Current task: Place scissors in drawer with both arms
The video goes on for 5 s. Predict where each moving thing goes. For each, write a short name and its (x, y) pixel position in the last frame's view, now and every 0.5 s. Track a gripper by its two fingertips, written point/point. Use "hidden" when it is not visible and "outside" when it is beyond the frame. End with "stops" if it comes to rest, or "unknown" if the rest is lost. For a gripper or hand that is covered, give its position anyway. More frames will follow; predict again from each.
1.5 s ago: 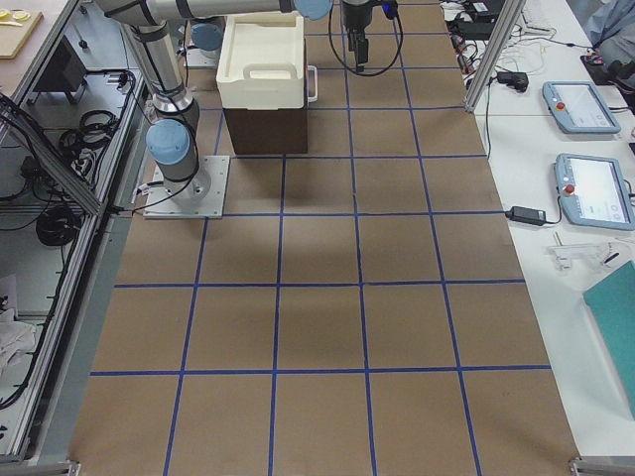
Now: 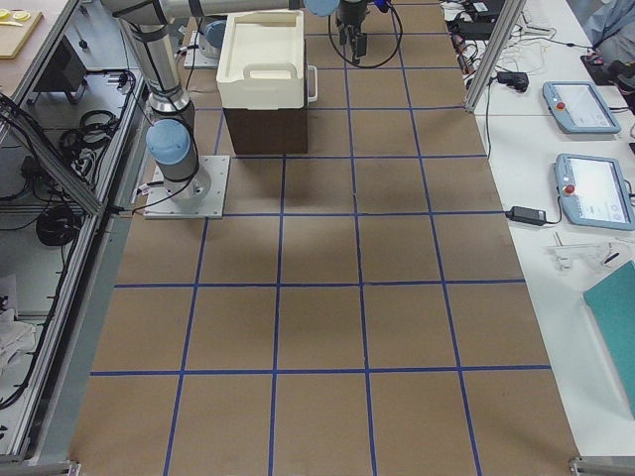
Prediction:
robot's left gripper: outside outside (369, 3)/(350, 3) (371, 12)/(353, 12) (373, 18)/(355, 17) (370, 17)/(353, 16) (368, 18)/(353, 17) (364, 19)/(356, 19) (365, 17)/(359, 17) (369, 8)/(363, 8) (371, 0)/(365, 0)
robot's right gripper: (344, 46)/(355, 64) (340, 47)/(358, 63) (336, 50)/(358, 63) (335, 54)/(360, 63) (331, 59)/(357, 65) (327, 64)/(352, 68) (321, 71)/(346, 74) (316, 78)/(339, 81) (314, 81)/(337, 85) stops

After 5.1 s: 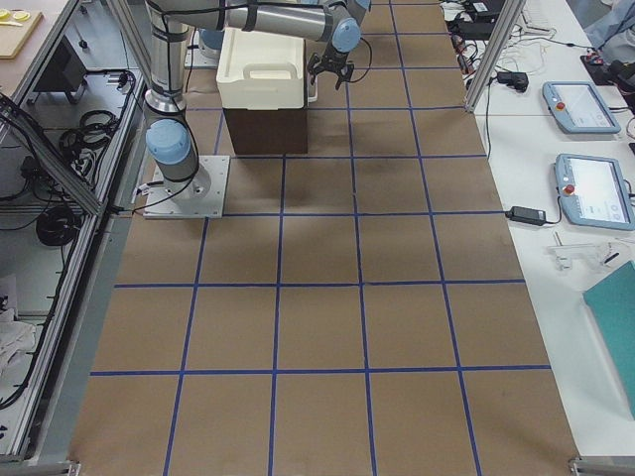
light wooden drawer with white handle: (286, 87) (286, 87) (287, 87) (290, 87) (295, 87) (297, 88) (299, 88) (302, 88) (308, 88) (313, 88) (319, 89)
robot's right gripper: (312, 84)/(335, 89) (313, 86)/(335, 91) (315, 87)/(337, 92) (316, 87)/(339, 92) (325, 87)/(348, 91) (328, 88)/(351, 92) (328, 90)/(351, 94) (331, 92)/(354, 96) (337, 91)/(360, 94) (342, 91)/(365, 94) (349, 92)/(372, 94)

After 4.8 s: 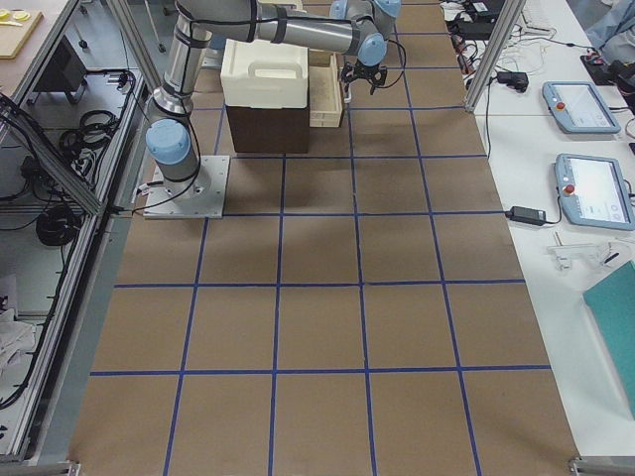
light wooden drawer with white handle: (317, 88) (324, 89) (328, 89) stops
robot's left gripper: (371, 6)/(364, 6) (371, 7)/(364, 7) (371, 9)/(364, 9) (371, 9)/(364, 9) (370, 11)/(364, 10) (370, 11)/(364, 11) (370, 12)/(363, 12) (370, 13)/(363, 12) (374, 18)/(367, 18) (376, 22)/(368, 23) (374, 28)/(366, 29)
robot's right gripper: (346, 91)/(369, 94) (354, 93)/(377, 95) (358, 93)/(381, 95) (362, 93)/(385, 94) (362, 93)/(385, 95) (361, 93)/(385, 94) (363, 90)/(387, 91) (361, 73)/(387, 73) (360, 59)/(389, 60) (348, 56)/(377, 62) (348, 53)/(374, 65)

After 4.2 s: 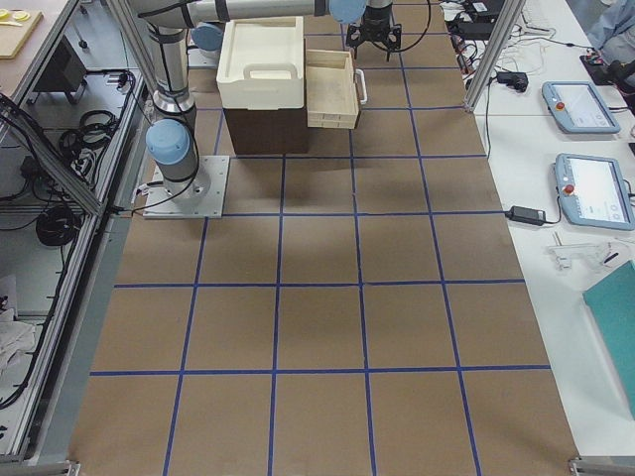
orange-handled scissors: hidden hidden hidden hidden (342, 55) (328, 63) (326, 66) (326, 71) (326, 76) stops
robot's left gripper: (375, 20)/(368, 20) (376, 24)/(368, 24) (372, 30)/(364, 31) (360, 45)/(352, 46) (345, 60)/(337, 60) (333, 66)/(325, 65) (329, 70)/(321, 69) (332, 70)/(320, 68) (343, 52)/(329, 52) (360, 17)/(347, 22) outside
robot's right gripper: (358, 58)/(387, 60) (347, 55)/(376, 62) (349, 52)/(373, 65) (354, 52)/(368, 69) (354, 52)/(364, 69) (353, 47)/(362, 65) (353, 47)/(363, 66) (353, 50)/(362, 68) stops

